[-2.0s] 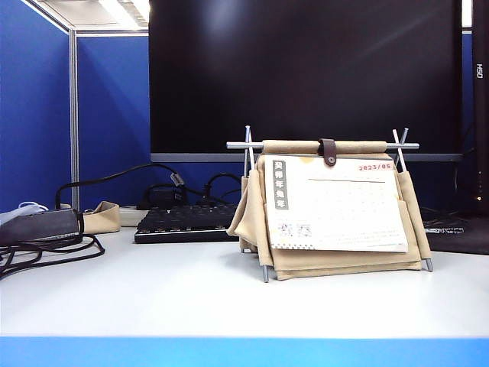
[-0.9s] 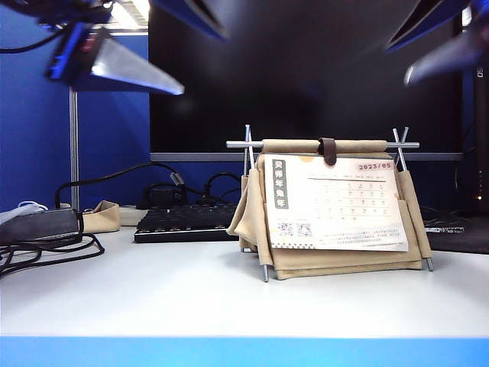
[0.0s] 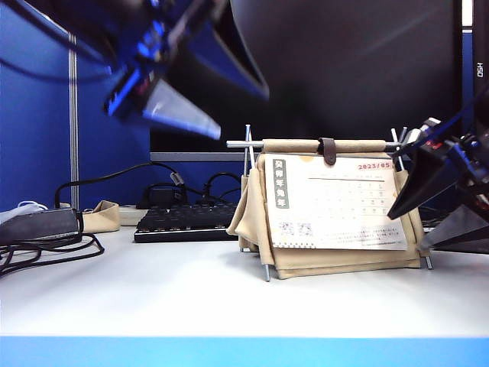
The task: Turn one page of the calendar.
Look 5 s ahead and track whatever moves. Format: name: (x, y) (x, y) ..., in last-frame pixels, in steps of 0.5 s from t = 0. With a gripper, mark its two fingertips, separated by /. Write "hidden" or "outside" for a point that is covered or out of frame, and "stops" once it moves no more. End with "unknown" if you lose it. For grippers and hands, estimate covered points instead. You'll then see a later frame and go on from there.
white May calendar page: (335, 202) (334, 201) (328, 201) (328, 200) (324, 200) (321, 199) (320, 199) (319, 199) (313, 198) (307, 196) (305, 196)
beige tent-shaped calendar stand: (330, 207) (327, 206) (321, 206) (319, 206) (318, 206) (317, 206) (317, 206) (314, 206) (310, 205) (306, 205) (305, 205)
left gripper: (219, 135)/(267, 96) (217, 124)/(265, 85) (213, 132)/(261, 93) (208, 119)/(256, 79) (208, 117)/(255, 77) (208, 117)/(255, 78) (207, 119)/(255, 79) (207, 119)/(254, 81) (207, 120)/(254, 82) stops
right gripper: (389, 217)/(419, 247) (382, 226)/(409, 255) (370, 226)/(395, 254) (368, 222)/(392, 248) (368, 217)/(385, 238) (367, 219)/(382, 236) (366, 228)/(385, 245) (363, 231)/(383, 250) (359, 234)/(372, 248) (354, 237)/(361, 246) (348, 234)/(358, 249)

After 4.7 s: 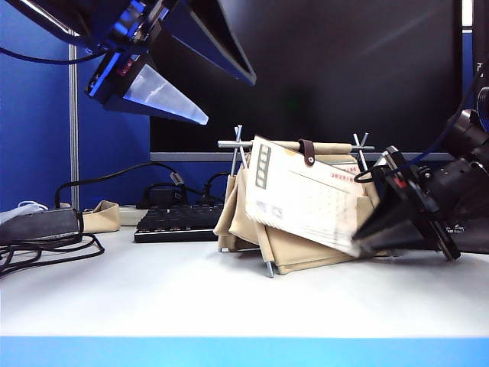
white May calendar page: (304, 196) (305, 196) (307, 195) (308, 194) (303, 191) (290, 189) (280, 147) (270, 96) (269, 124) (276, 115) hidden
beige tent-shaped calendar stand: (305, 205) (305, 205) (305, 205) (305, 205) (297, 204) (272, 204) (271, 204) (278, 203) (293, 201) (287, 203) (274, 205)
left gripper: (206, 122)/(254, 83) (205, 125)/(253, 86) (206, 126)/(255, 88) (215, 125)/(267, 86) (215, 125)/(266, 87) (213, 125)/(263, 88) (229, 120)/(281, 77) (262, 105)/(311, 55) (360, 28)/(380, 0) (390, 11)/(405, 0) outside
right gripper: (352, 239)/(357, 245) (346, 231)/(359, 251) (342, 229)/(358, 253) (347, 238)/(350, 242) (332, 208)/(347, 234) (332, 195)/(337, 201) (316, 125)/(319, 129) (294, 40)/(297, 45) (291, 94)/(296, 99) (303, 109)/(318, 125) outside

